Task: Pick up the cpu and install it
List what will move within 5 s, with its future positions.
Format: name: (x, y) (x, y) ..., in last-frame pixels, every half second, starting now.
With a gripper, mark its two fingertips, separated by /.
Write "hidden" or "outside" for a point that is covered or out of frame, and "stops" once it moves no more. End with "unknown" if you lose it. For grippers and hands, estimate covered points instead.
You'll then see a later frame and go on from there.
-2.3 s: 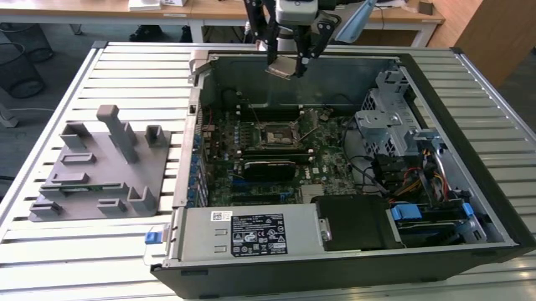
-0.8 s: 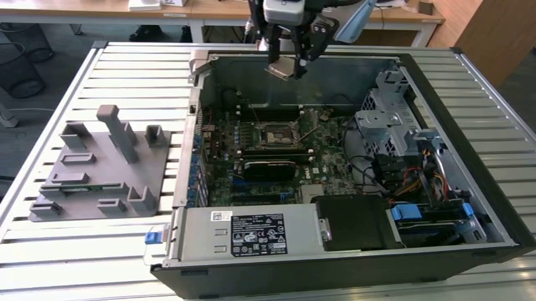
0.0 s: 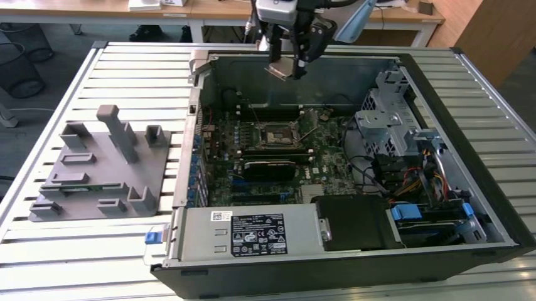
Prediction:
silver square CPU: (283, 68) (283, 68) (283, 68) (283, 69) (283, 69) (283, 70) (283, 72) (283, 73) (283, 75) stops
gripper: (294, 88)/(275, 75) (294, 88)/(276, 75) (293, 89)/(276, 75) (292, 90)/(277, 76) (292, 91)/(278, 76) (291, 92)/(278, 77) (290, 94)/(279, 78) (289, 93)/(279, 77) (288, 95)/(279, 79) (286, 98)/(280, 82) (285, 100)/(281, 84)

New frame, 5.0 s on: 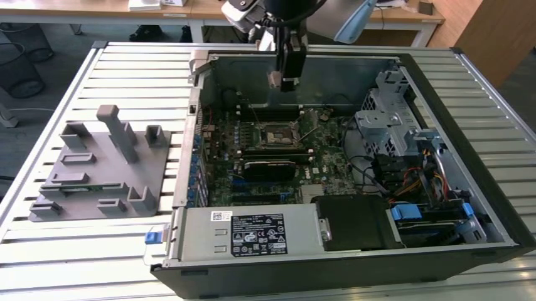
silver square CPU: (283, 79) (283, 81) (283, 83) (282, 86) (282, 88) (281, 92) (281, 93) (281, 96) (281, 99) (281, 101) (281, 104)
gripper: (285, 100)/(281, 84) (284, 103)/(280, 87) (284, 106)/(280, 90) (283, 106)/(280, 89) (283, 109)/(280, 92) (283, 112)/(279, 95) (283, 113)/(279, 96) (282, 116)/(279, 99) (283, 119)/(279, 102) (283, 121)/(280, 104) (283, 124)/(279, 107)

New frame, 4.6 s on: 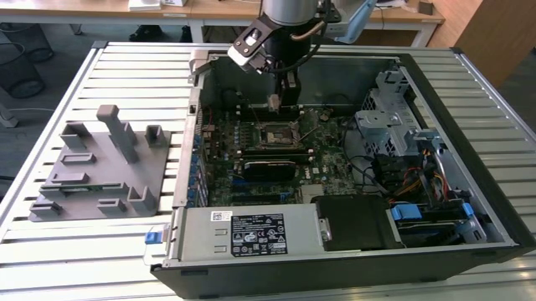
silver square CPU: (281, 102) (281, 105) (281, 107) (281, 109) (281, 111) (281, 114) (281, 116) (281, 118) (281, 121) stops
gripper: (283, 121)/(280, 105) (283, 124)/(279, 108) (283, 127)/(279, 110) (282, 128)/(279, 112) (284, 130)/(280, 114) (283, 133)/(280, 117) (283, 136)/(280, 119) (283, 137)/(280, 121) (282, 140)/(280, 124) stops

